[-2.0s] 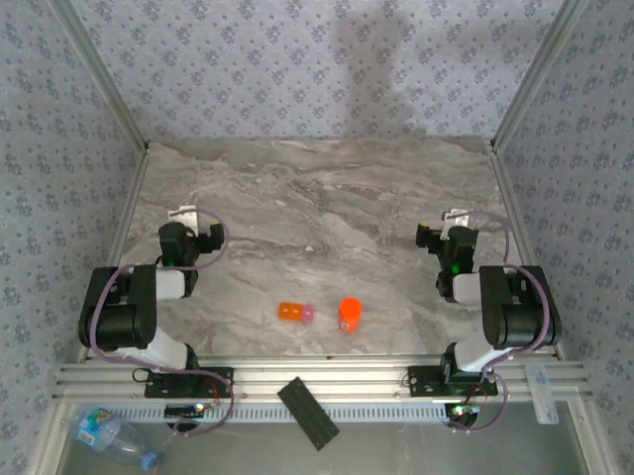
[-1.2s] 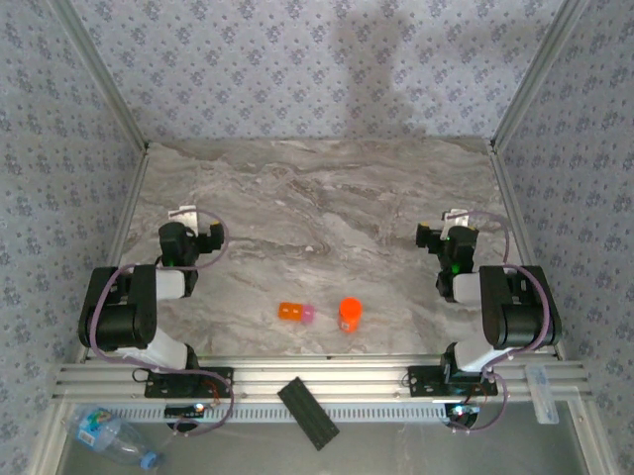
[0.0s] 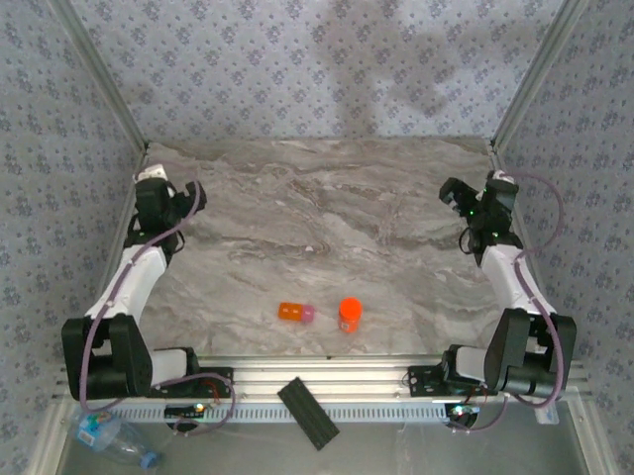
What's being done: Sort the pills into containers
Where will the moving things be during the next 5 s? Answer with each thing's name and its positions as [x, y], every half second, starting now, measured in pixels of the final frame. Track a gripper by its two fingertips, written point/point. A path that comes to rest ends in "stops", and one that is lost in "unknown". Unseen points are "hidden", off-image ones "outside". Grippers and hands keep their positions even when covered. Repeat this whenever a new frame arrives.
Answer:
orange and pink pill organizer: [295, 312] [295, 312] [295, 312] [295, 312] [295, 312] [295, 312] [295, 312] [297, 308] [301, 298] stops
robot's left gripper: [159, 200]/[193, 187] [196, 218]/[228, 204] [194, 226]/[227, 212] [196, 225]/[228, 211] [202, 227]/[232, 211] stops
robot's right gripper: [451, 185]/[479, 203] [337, 230]/[369, 224] [282, 307]/[307, 282] [292, 320]/[314, 291] [294, 317]/[316, 288] [302, 319]/[321, 288] [297, 319]/[315, 288] [299, 320]/[315, 293] [298, 307]/[310, 291] [294, 298]/[314, 280] [301, 303]/[318, 286]

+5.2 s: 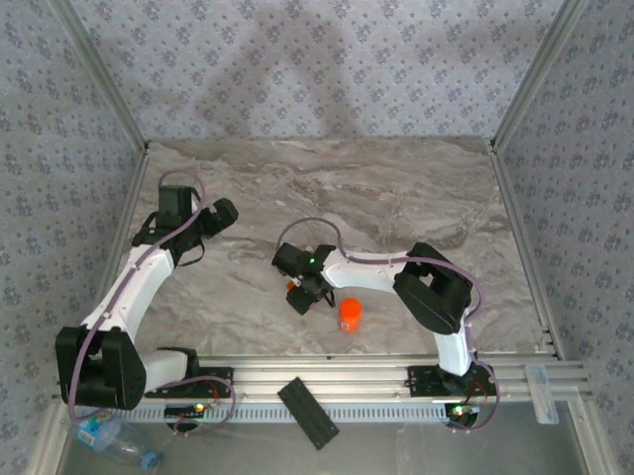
orange and pink pill organizer: [303, 294] [303, 294] [306, 272] [308, 249] [310, 230] [307, 221] stops
robot's left gripper: [202, 231]/[230, 212] [202, 231]/[230, 212] [203, 230]/[230, 211] [204, 231]/[225, 205] [244, 227]/[256, 203] [280, 225]/[288, 205] [288, 227]/[293, 208] [289, 225]/[293, 206] [287, 223]/[291, 204] [288, 227]/[291, 208] [290, 228]/[294, 209]
robot's right gripper: [302, 303]/[319, 287] [303, 303]/[319, 288] [305, 302]/[318, 291] [304, 287]/[315, 278] [306, 249]/[317, 243] [300, 243]/[312, 238] stops

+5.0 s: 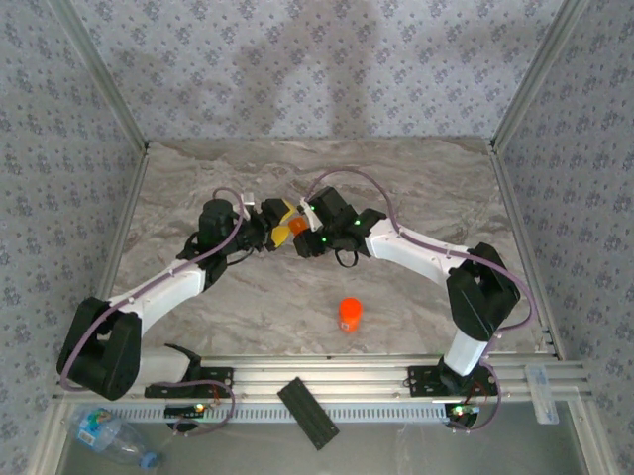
orange and pink pill organizer: [308, 223] [309, 223] [308, 223] [307, 223] [307, 224] [307, 225] [306, 225] [306, 225] [305, 224] [304, 224] [302, 237]
robot's left gripper: [290, 228]/[294, 209] [288, 229]/[293, 210] [289, 229]/[294, 210] [290, 228]/[295, 210] [291, 227]/[296, 208] [289, 228]/[294, 209] [287, 229]/[293, 210] [289, 229]/[295, 210] [292, 227]/[297, 207] [284, 223]/[290, 200] [229, 234]/[238, 207]

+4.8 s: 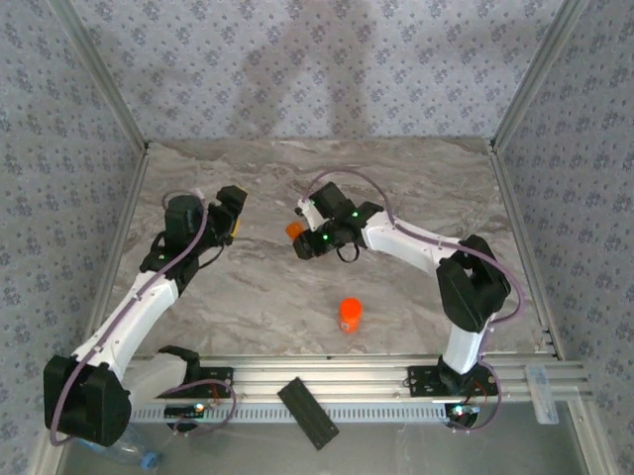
orange and pink pill organizer: [304, 228] [298, 252] [291, 265] stops
robot's left gripper: [239, 219]/[246, 194] [231, 241]/[242, 213] [228, 245]/[240, 216] [221, 244]/[233, 214] [221, 245]/[234, 215] [221, 245]/[234, 215] [215, 231]/[239, 209] [236, 255]/[269, 249] [242, 264]/[276, 264] [243, 269]/[277, 271] [244, 274]/[278, 276]
robot's right gripper: [299, 250]/[310, 245] [301, 268]/[308, 257] [296, 281]/[302, 267] [294, 280]/[304, 257] [300, 280]/[310, 256] [304, 273]/[316, 250] [298, 247]/[322, 233] [301, 253]/[326, 243] [301, 260]/[325, 251] stops

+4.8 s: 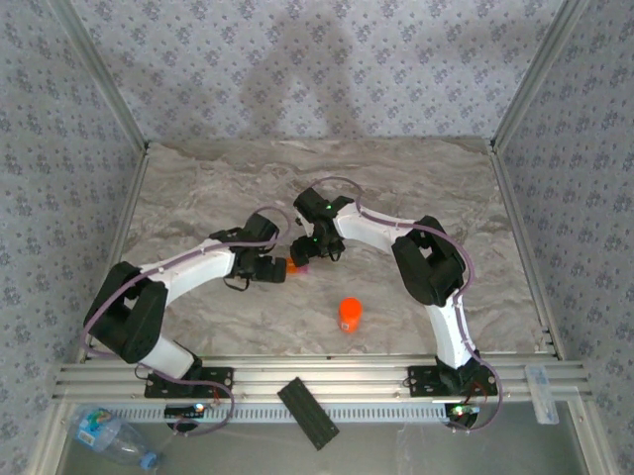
orange and pink pill organizer: [291, 265] [291, 265] [291, 265] [291, 264] [291, 264] [290, 263] [289, 262] [290, 262] [297, 261] [307, 261] [318, 260]
robot's left gripper: [243, 271]/[277, 274] [246, 273]/[280, 275] [246, 265]/[280, 266] [246, 255]/[280, 255] [246, 254]/[279, 255] [247, 251]/[280, 250] [231, 255]/[264, 252] [232, 265]/[266, 262] [244, 268]/[277, 266] [254, 267]/[287, 265] [267, 265]/[300, 265]
robot's right gripper: [301, 261]/[325, 253] [301, 262]/[325, 254] [300, 262]/[324, 254] [300, 262]/[324, 254] [300, 262]/[323, 254] [300, 262]/[324, 253] [304, 254]/[328, 246] [314, 262]/[338, 254] [317, 267]/[341, 258] [327, 262]/[352, 255] [339, 246]/[365, 241]

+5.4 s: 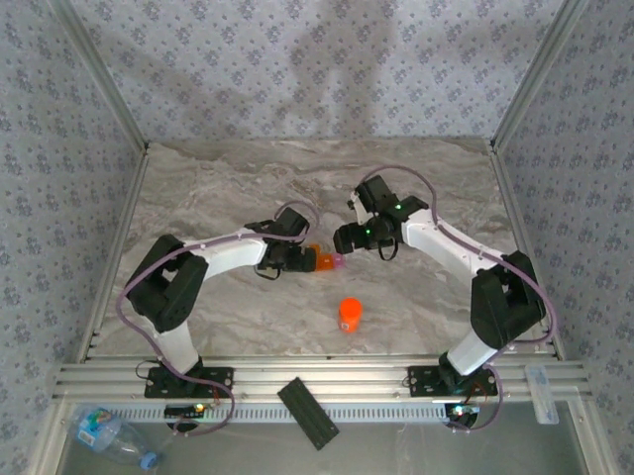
orange pill bottle: [350, 315] [350, 315] [350, 315] [350, 315] [349, 281] [348, 238] [336, 206] [326, 189] [320, 194] [313, 199] [309, 202]
robot's left gripper: [275, 263]/[307, 264] [276, 260]/[309, 261] [250, 241]/[284, 236] [241, 240]/[275, 234] [239, 238]/[273, 231] [236, 217]/[269, 210] [268, 188]/[297, 203] [293, 191]/[310, 217] [298, 189]/[313, 216] [302, 192]/[313, 213] [306, 197]/[315, 216]
robot's right gripper: [341, 246]/[367, 241] [339, 258]/[366, 251] [336, 296]/[365, 280] [338, 317]/[366, 299] [342, 315]/[357, 306] [342, 239]/[359, 234] [340, 174]/[356, 173] [316, 192]/[330, 190] [305, 196]/[318, 195] [300, 194]/[313, 194] [303, 198]/[315, 199]

